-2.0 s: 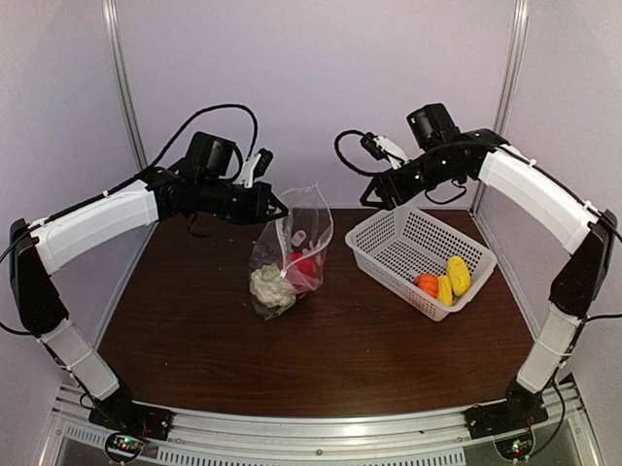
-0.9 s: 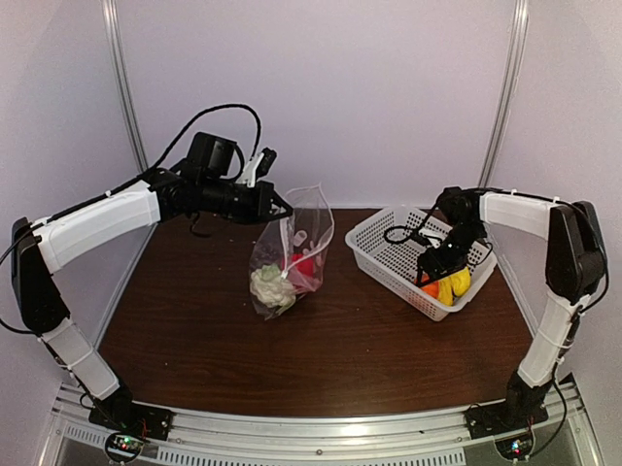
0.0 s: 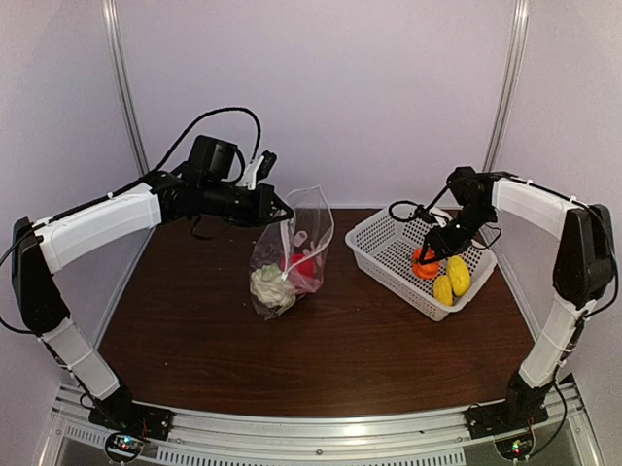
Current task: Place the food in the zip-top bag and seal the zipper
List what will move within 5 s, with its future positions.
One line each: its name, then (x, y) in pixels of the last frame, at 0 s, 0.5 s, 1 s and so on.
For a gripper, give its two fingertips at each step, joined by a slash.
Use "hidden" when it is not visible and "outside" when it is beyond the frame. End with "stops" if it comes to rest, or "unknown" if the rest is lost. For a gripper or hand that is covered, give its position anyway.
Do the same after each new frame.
orange toy pumpkin: (426, 263) (379, 213) (320, 209) (319, 218) (310, 259) (307, 275) stops
large yellow toy vegetable: (458, 276) (458, 276) (458, 276) (458, 276) (458, 276) (458, 276) (458, 276) (456, 276) (454, 266) (436, 236) (381, 208)
robot's right gripper: (422, 262)/(435, 258) (397, 203)/(403, 196) (324, 212)/(330, 205) (319, 211)/(330, 202) (322, 210)/(337, 194) (419, 213)/(437, 201) (459, 253)/(477, 246) (451, 275)/(469, 270) (448, 279)/(463, 276) (446, 228)/(459, 225) (387, 213)/(391, 201)

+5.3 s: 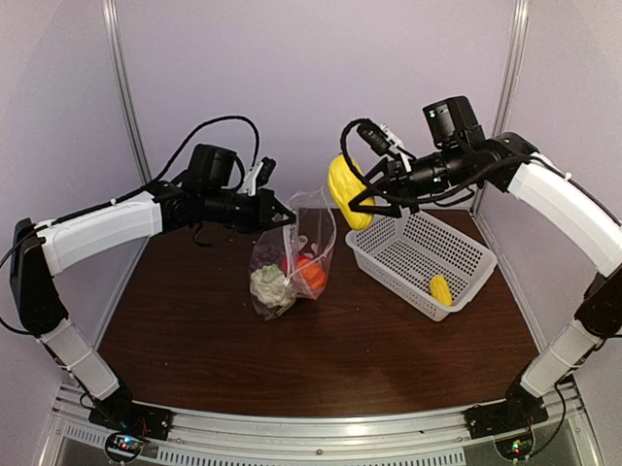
large yellow toy vegetable: (351, 192) (317, 198) (314, 217) (310, 227) (298, 242) (286, 254) stops
small yellow toy corn: (440, 291) (440, 291) (440, 291) (440, 291) (440, 291) (440, 291) (440, 291) (439, 290) (432, 265) (399, 220) (348, 213)
robot's left gripper: (294, 220)/(294, 220) (295, 215)/(295, 215) (290, 213)/(290, 213) (290, 204)/(290, 204) (289, 209)/(289, 209) (290, 209)/(290, 209) (290, 209)/(290, 209) stops
robot's right gripper: (351, 207)/(354, 193) (315, 211)/(323, 199) (311, 229)/(323, 218) (308, 233)/(324, 225) (312, 209)/(337, 196) (405, 217)/(428, 203) (432, 273)/(453, 265) (426, 293)/(443, 289) (423, 264)/(437, 262) (391, 199)/(401, 197) (338, 207)/(346, 199)

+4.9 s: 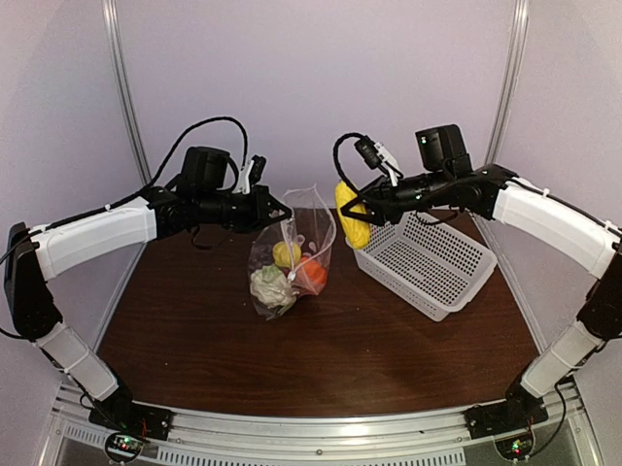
clear zip-top bag: (292, 253) (292, 254) (292, 254) (292, 253) (294, 254) (300, 252) (304, 248) stops
large yellow toy vegetable: (287, 254) (287, 254) (287, 255) (287, 255) (288, 255) (290, 259) (297, 254) stops
small yellow toy corn: (353, 215) (323, 209) (311, 222) (315, 249) (317, 252) (311, 259) (324, 260) stops
white toy cauliflower: (271, 286) (271, 286) (271, 286) (271, 286) (272, 287) (281, 293) (288, 294) stops
red toy pepper: (297, 273) (297, 273) (297, 273) (297, 273) (299, 275) (312, 284) (322, 291) stops
robot's left gripper: (290, 214)/(290, 214) (290, 214)/(290, 214) (290, 214)/(290, 214) (290, 214)/(290, 214) (291, 214)/(291, 214) (296, 205)/(298, 204) (243, 208)/(256, 216) (254, 236)/(267, 247) (265, 234)/(278, 244) (271, 230)/(279, 236) (274, 229)/(275, 230)
robot's right gripper: (343, 210)/(351, 202) (307, 205)/(316, 197) (298, 212)/(310, 201) (313, 200)/(328, 188) (332, 224)/(337, 221) (324, 222)/(325, 222) (327, 211)/(327, 211) (327, 211)/(327, 211) (327, 213)/(327, 214) (328, 212)/(328, 212) (330, 208)/(334, 209)

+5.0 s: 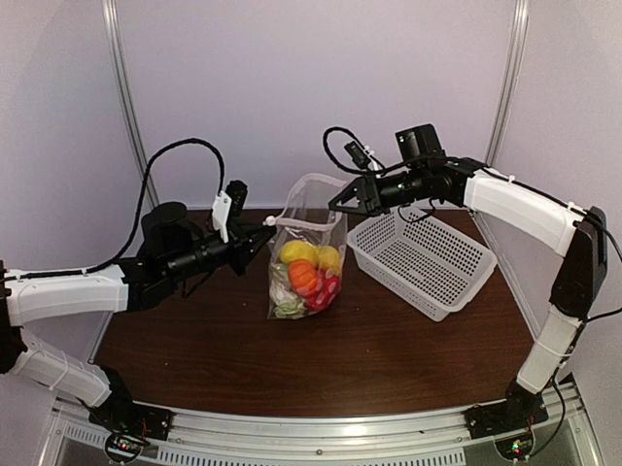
clear zip-top bag: (307, 248) (299, 262) (296, 276) (300, 282) (300, 285) (300, 285) (300, 284) (303, 279) (309, 272) stops
orange toy pumpkin: (303, 278) (299, 279) (296, 290) (297, 296) (298, 298) (298, 298) (294, 297) (293, 295) (294, 290) stops
large yellow toy vegetable: (299, 254) (290, 262) (288, 273) (296, 274) (296, 277) (296, 277) (296, 276) (301, 274) (311, 271) stops
small yellow toy corn: (328, 259) (324, 262) (322, 275) (328, 284) (328, 285) (329, 286) (329, 286) (332, 285) (339, 284) stops
white toy cauliflower: (288, 294) (278, 311) (273, 320) (271, 319) (273, 322) (273, 322) (271, 320) (273, 318) (279, 313) stops
red toy pepper: (323, 290) (314, 299) (309, 311) (310, 318) (311, 319) (311, 319) (309, 319) (310, 316) (316, 311) stops
robot's left gripper: (274, 229)/(274, 229) (281, 211)/(281, 211) (281, 222)/(281, 222) (290, 234)/(290, 234) (292, 235)/(293, 235) (292, 234)/(292, 235) (288, 233)/(288, 233) (279, 229)/(279, 229) (265, 228)/(265, 228) stops
robot's right gripper: (331, 205)/(336, 207) (360, 175)/(362, 153) (312, 215)/(310, 193) (292, 220)/(290, 200) (289, 224)/(287, 211) (292, 226)/(291, 222) (293, 224)/(293, 221) (309, 220)/(308, 218) (349, 218)/(349, 216) (375, 219)/(376, 217) (381, 220)/(381, 218)

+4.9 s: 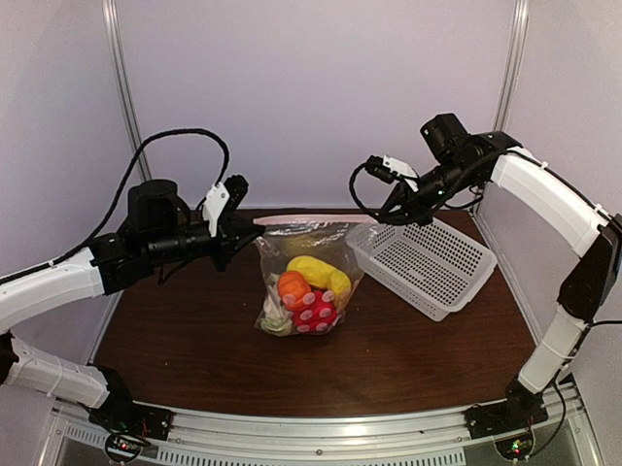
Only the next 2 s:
clear zip-top bag: (310, 271) (312, 264) (292, 229) (304, 286) (310, 311)
orange toy pumpkin: (294, 290) (294, 277) (275, 244) (290, 303) (297, 327)
large yellow toy vegetable: (312, 271) (312, 265) (291, 226) (312, 279) (333, 328)
small yellow toy corn: (339, 284) (337, 275) (314, 243) (323, 292) (330, 301)
white toy cauliflower: (279, 313) (279, 307) (260, 259) (274, 266) (282, 274)
red toy pepper: (315, 311) (315, 302) (292, 263) (294, 286) (301, 299)
robot's left gripper: (262, 229)/(262, 229) (265, 226)/(265, 226) (263, 185)/(263, 185) (237, 252)/(244, 262) (213, 222)/(236, 233)
robot's right gripper: (381, 220)/(381, 218) (378, 209)/(378, 208) (343, 178)/(344, 177) (354, 287)/(353, 272) (386, 237)/(392, 215)

